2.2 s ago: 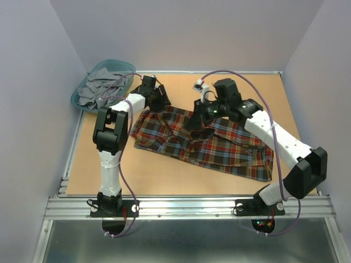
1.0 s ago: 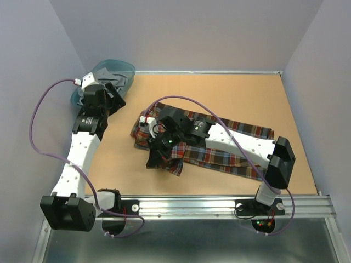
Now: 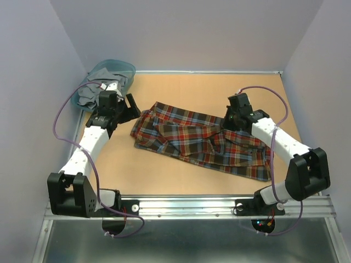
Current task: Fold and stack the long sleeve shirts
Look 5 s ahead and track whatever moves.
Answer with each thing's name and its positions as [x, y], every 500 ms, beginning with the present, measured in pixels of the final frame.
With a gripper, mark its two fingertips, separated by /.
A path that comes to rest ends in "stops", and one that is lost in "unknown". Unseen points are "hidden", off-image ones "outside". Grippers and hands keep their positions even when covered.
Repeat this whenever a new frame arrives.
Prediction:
robot's left gripper: [125, 116]/[140, 112] [139, 120]/[153, 118] [146, 123]/[160, 121] [147, 122]/[160, 120] [147, 120]/[160, 119] [149, 120]/[161, 119] [152, 121]/[162, 119] [158, 114]/[166, 111] [157, 118]/[161, 116] [148, 118]/[160, 113] [148, 125]/[163, 121]
robot's right gripper: [223, 126]/[223, 126] [236, 127]/[236, 127] [241, 132]/[241, 132] [242, 126]/[242, 126] [244, 127]/[244, 127] [249, 128]/[250, 128] [244, 123]/[252, 126] [225, 124]/[234, 128] [230, 142]/[236, 146] [235, 138]/[243, 142] [230, 138]/[242, 140]

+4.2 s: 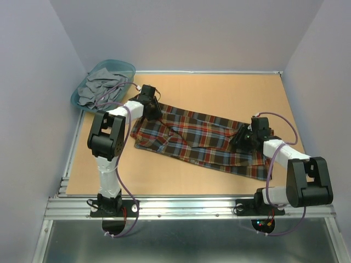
red plaid long sleeve shirt: [202, 141] [203, 139] [204, 137] [202, 137] [194, 140] [192, 140] [192, 140] [191, 136] [188, 130] stops
robot's left gripper: [155, 118]/[160, 116] [143, 113]/[158, 108] [150, 128]/[164, 124] [160, 105]/[173, 102] [170, 91]/[183, 89] [160, 80]/[175, 76] [170, 120]/[186, 118] [173, 113]/[188, 112] [169, 106]/[184, 105] [153, 112]/[169, 108] [146, 143]/[162, 137]
robot's right gripper: [231, 142]/[237, 145] [235, 128]/[246, 132] [229, 142]/[241, 143] [220, 147]/[231, 148] [191, 163]/[201, 163] [197, 142]/[208, 141] [204, 148]/[208, 147] [198, 151]/[203, 151] [193, 145]/[201, 145] [209, 147]/[216, 149] [207, 152]/[213, 154]

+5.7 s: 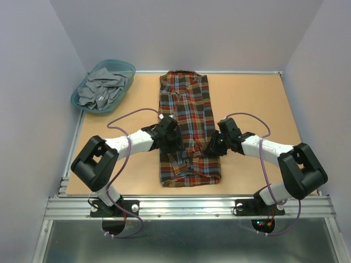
red plaid long sleeve shirt: [188, 130] [188, 130] [188, 130] [188, 130] [188, 130] [188, 130] [188, 131] [188, 132] [186, 131] [183, 112] [182, 106]
robot's left gripper: [175, 151]/[185, 149] [182, 154]/[186, 153] [185, 154]/[185, 154] [186, 156]/[186, 156] [180, 162]/[188, 161] [169, 157]/[183, 155] [157, 175]/[169, 173] [167, 177]/[167, 177] [165, 174]/[165, 174] [161, 126]/[161, 126] [158, 110]/[158, 110]
robot's right gripper: [204, 152]/[208, 153] [205, 153]/[207, 153] [205, 152]/[205, 152] [206, 152]/[206, 152] [208, 158]/[210, 159] [210, 153]/[219, 156] [213, 166]/[223, 170] [215, 174]/[215, 174] [215, 170]/[215, 170] [207, 129]/[207, 129] [205, 111]/[205, 111]

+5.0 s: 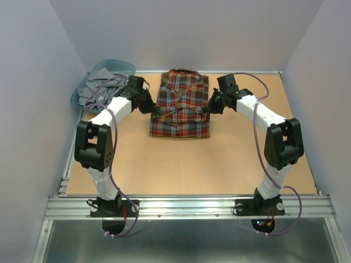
robot's left gripper: [158, 110]/[158, 110] [161, 107]/[161, 107] [154, 104]/[162, 100] [142, 84]/[154, 78] [136, 122]/[149, 117] [134, 121]/[148, 117] [141, 122]/[154, 119] [158, 114]/[166, 113] [166, 107]/[174, 106] [170, 85]/[178, 81] [156, 91]/[167, 86]
robot's right gripper: [205, 111]/[205, 111] [205, 115]/[205, 115] [202, 102]/[209, 106] [206, 91]/[216, 93] [192, 124]/[199, 125] [191, 117]/[197, 118] [197, 89]/[205, 91] [200, 85]/[212, 88] [207, 107]/[219, 110] [208, 108]/[220, 111] [205, 114]/[215, 116]

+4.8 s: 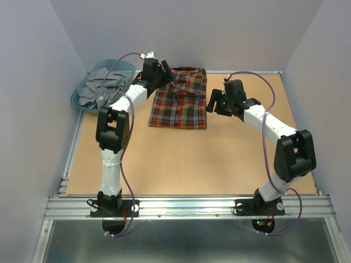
red plaid long sleeve shirt: [180, 99] [180, 99] [181, 100] [189, 111] [193, 116] [193, 116] [194, 117] [194, 117] [197, 117] stops
robot's left gripper: [164, 82]/[175, 77] [146, 117]/[157, 113] [148, 123]/[153, 120] [150, 114]/[150, 114] [138, 102]/[149, 98] [159, 124]/[170, 123] [160, 137]/[171, 137] [156, 118]/[168, 115] [152, 119]/[164, 114] [139, 117]/[153, 112] [127, 121]/[143, 118]
robot's right gripper: [207, 109]/[218, 112] [204, 121]/[211, 123] [202, 125]/[202, 125] [187, 146]/[187, 146] [174, 136]/[182, 136] [187, 122]/[193, 123] [200, 125]/[205, 127] [173, 99]/[180, 102] [180, 112]/[186, 116] [188, 123]/[194, 127] [184, 119]/[191, 122]

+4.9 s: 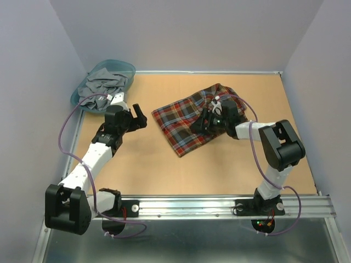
robot's left gripper: [130, 122]/[145, 118] [119, 122]/[136, 118] [114, 122]/[132, 117] [114, 122]/[132, 117] [114, 122]/[132, 117] [115, 122]/[132, 117] [140, 124]/[155, 124] [177, 134]/[183, 137] [186, 149]/[191, 153] [186, 152]/[191, 156] [186, 153]/[191, 157]
robot's right gripper: [189, 127]/[196, 131] [156, 105]/[162, 108] [157, 118]/[163, 123] [165, 128]/[171, 132] [167, 130]/[173, 134] [170, 149]/[176, 153] [181, 127]/[187, 130] [202, 124]/[209, 125] [205, 128]/[210, 129] [211, 131]/[212, 131] [207, 127]/[216, 129]

